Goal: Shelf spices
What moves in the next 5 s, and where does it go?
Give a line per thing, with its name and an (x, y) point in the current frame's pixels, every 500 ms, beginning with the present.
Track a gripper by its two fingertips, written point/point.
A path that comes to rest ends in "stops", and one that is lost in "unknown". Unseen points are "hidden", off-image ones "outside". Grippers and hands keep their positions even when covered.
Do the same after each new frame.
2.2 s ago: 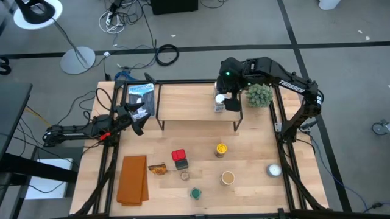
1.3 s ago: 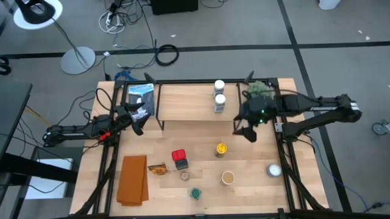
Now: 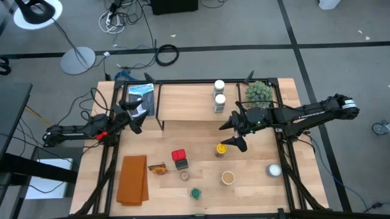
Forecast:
orange spice packet: (158, 169) (158, 169) (158, 169) (158, 169) (158, 169) (158, 169) (158, 169) (158, 169) hidden (169, 126) (171, 105)
robot's left gripper: (143, 101)/(149, 111) (134, 93)/(139, 102) (135, 95)/(137, 103) (148, 105)/(147, 115) (166, 121)/(168, 131) (165, 148)/(167, 159) (158, 158)/(161, 168) (158, 162)/(160, 168) (155, 164)/(155, 164) (162, 138)/(162, 138) (167, 99)/(167, 99)

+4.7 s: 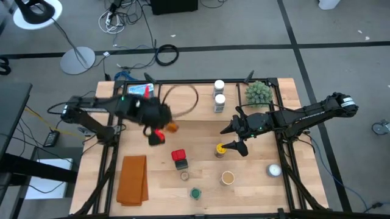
orange spice packet: (169, 126) (172, 92) (171, 88) (168, 87) stops
robot's left gripper: (166, 123)/(166, 123) (167, 89)/(167, 89) (169, 83)/(169, 83) (166, 84)/(166, 84) (165, 81)/(165, 81) (166, 84)/(166, 84) (166, 84)/(166, 84) (166, 85)/(166, 86) (166, 83)/(167, 84) (167, 74)/(167, 75) (171, 97)/(171, 99)

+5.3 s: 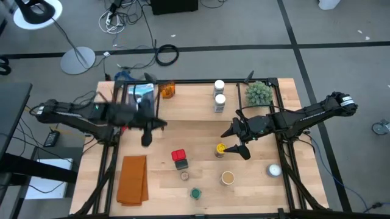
robot's left gripper: (167, 123)/(168, 124) (169, 144)/(169, 145) (167, 147)/(167, 148) (166, 149)/(166, 150) (166, 152)/(166, 153) stops
robot's right gripper: (224, 151)/(221, 138) (224, 153)/(221, 139) (219, 150)/(218, 136) (201, 157)/(199, 141) (181, 160)/(179, 144) (178, 155)/(177, 145) (180, 157)/(179, 148) (181, 163)/(179, 153) stops

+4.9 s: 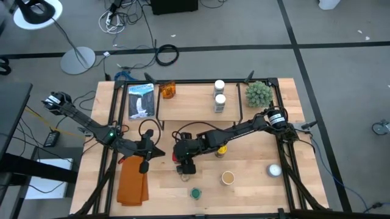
robot's right gripper: (178, 162)/(177, 152) (180, 161)/(180, 151) (181, 160)/(181, 151) (180, 159)/(180, 150) (179, 158)/(179, 148) (177, 161)/(178, 145) (177, 163)/(178, 148) (179, 163)/(180, 150) (180, 162)/(180, 153) (177, 162)/(177, 152) (187, 154)/(187, 144)

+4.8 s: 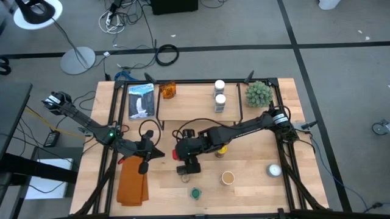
red-lidded spice container: (179, 156) (191, 150) (202, 145) (193, 118) (197, 92) (194, 93) (193, 98) stops
robot's right gripper: (182, 159)/(181, 149) (198, 150)/(198, 139) (208, 150)/(210, 140) (191, 124)/(192, 114) (197, 94)/(199, 85) (192, 99)/(193, 89) (193, 100)/(195, 91) (193, 101)/(194, 91) (191, 99)/(192, 89) (197, 107)/(197, 107) (200, 119)/(200, 119)

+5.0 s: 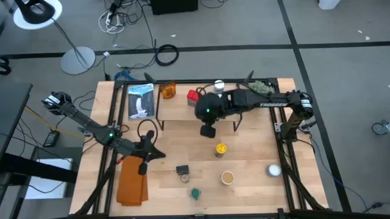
robot's left gripper: (166, 155)/(166, 157) (166, 159)/(166, 161) (168, 156)/(167, 157) (168, 149)/(168, 151) (181, 124)/(181, 125) (202, 119)/(202, 120) (197, 114)/(197, 115) (197, 104)/(197, 105) (200, 98)/(201, 99) (201, 101)/(201, 102) (204, 98)/(204, 99)
robot's right gripper: (200, 119)/(200, 119) (216, 139)/(216, 139) (227, 154)/(227, 154) (227, 150)/(227, 150) (227, 152)/(227, 152) (227, 154)/(227, 154) (227, 154)/(227, 154) (227, 155)/(227, 155) stops

